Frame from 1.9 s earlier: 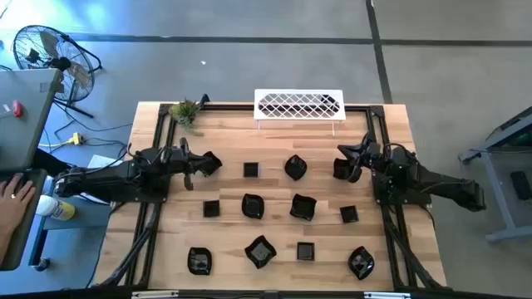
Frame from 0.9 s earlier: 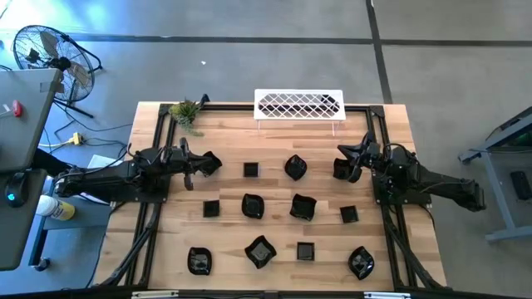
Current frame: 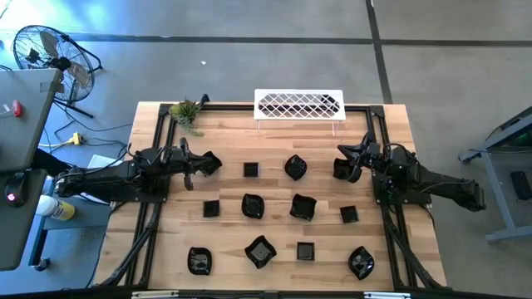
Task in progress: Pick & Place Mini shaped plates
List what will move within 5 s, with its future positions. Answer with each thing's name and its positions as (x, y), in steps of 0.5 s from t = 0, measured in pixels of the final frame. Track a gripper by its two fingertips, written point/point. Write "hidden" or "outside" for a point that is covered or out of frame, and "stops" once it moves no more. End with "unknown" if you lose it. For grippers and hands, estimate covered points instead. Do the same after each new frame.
robot's right gripper: (337, 147)/(337, 147) (337, 147)/(337, 146) (337, 147)/(337, 146) (337, 147)/(337, 147) (337, 147)/(337, 147) (340, 141)/(340, 141) (343, 146)/(343, 146) (332, 155)/(333, 154) (346, 165)/(351, 162) (341, 162)/(346, 158) (337, 157)/(341, 152)

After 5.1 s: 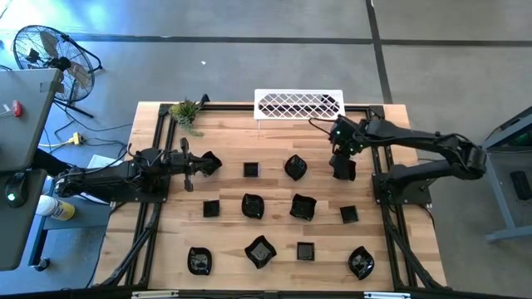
black wavy mini plate: (344, 169) (344, 169) (344, 169) (345, 169) (338, 171) (328, 165) (324, 121) (323, 102) stops
robot's right gripper: (336, 155)/(339, 149) (339, 161)/(340, 155) (340, 161)/(342, 157) (341, 163)/(342, 161) (336, 161)/(336, 161) (327, 153)/(327, 153) (324, 97)/(324, 97) (329, 94)/(329, 93) (331, 92)/(331, 92) (331, 92)/(332, 92) (326, 97)/(326, 97)

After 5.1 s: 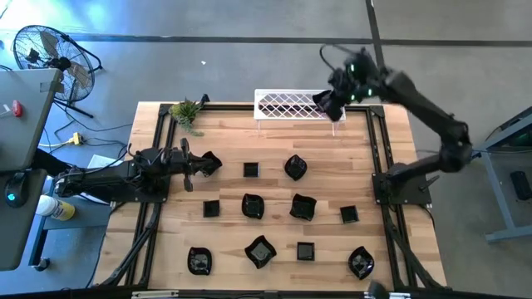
robot's left gripper: (212, 162)/(212, 162) (212, 160)/(212, 160) (214, 160)/(214, 160) (220, 160)/(220, 160) (239, 167)/(239, 167) (248, 176)/(248, 181) (247, 174)/(248, 179) stops
robot's right gripper: (321, 101)/(321, 101) (303, 139)/(303, 139) (303, 153)/(303, 151) (294, 170)/(296, 165) stops

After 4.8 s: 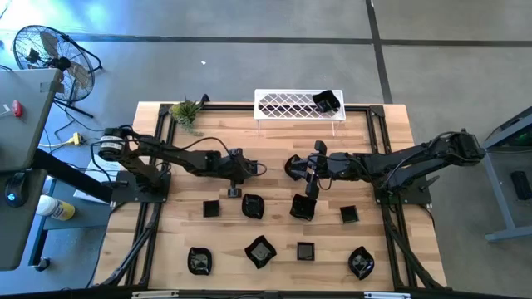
black square mini plate: (250, 168) (250, 168) (251, 168) (251, 168) (256, 155) (266, 118) (269, 104) stops
robot's left gripper: (249, 174)/(249, 177) (247, 171)/(247, 175) (247, 171)/(248, 177) (248, 175)/(248, 175) (249, 169)/(249, 169) (262, 121)/(262, 122) (268, 109)/(268, 110) (266, 108)/(266, 109) (265, 109)/(265, 110) (263, 106)/(263, 110) (265, 101)/(266, 107)

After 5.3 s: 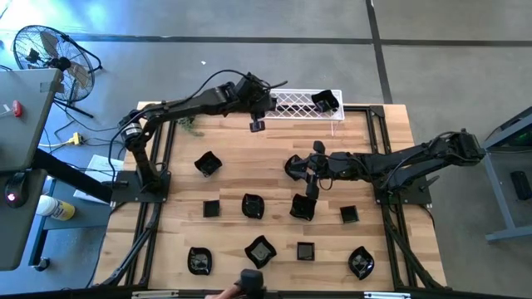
black leaf-shaped mini plate: (295, 167) (295, 167) (295, 167) (295, 167) (295, 167) (295, 167) (290, 167) (282, 166) (278, 129) (292, 101) (294, 101)
robot's left gripper: (266, 104)/(267, 109) (263, 109)/(263, 109) (245, 128)/(245, 128) (233, 136)/(233, 136) (233, 138)/(233, 138) stops
robot's right gripper: (290, 173)/(292, 166) (290, 171)/(292, 165) (292, 165)/(292, 164) (293, 178)/(297, 176) (304, 171)/(309, 171) (305, 167)/(308, 167) (302, 168)/(303, 168) (289, 162)/(289, 162) (290, 116)/(291, 116) (303, 98)/(304, 98) (302, 100)/(303, 100)

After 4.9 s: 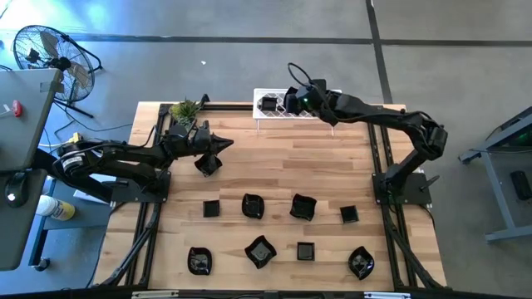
robot's right gripper: (304, 98)/(304, 98) (303, 98)/(305, 98) (300, 96)/(302, 96) (268, 118)/(268, 118) (263, 147)/(263, 147) (279, 160)/(279, 159) (300, 179)/(304, 173) (300, 175)/(304, 169) (300, 181)/(305, 172) (303, 181)/(308, 171) (300, 197)/(303, 186)

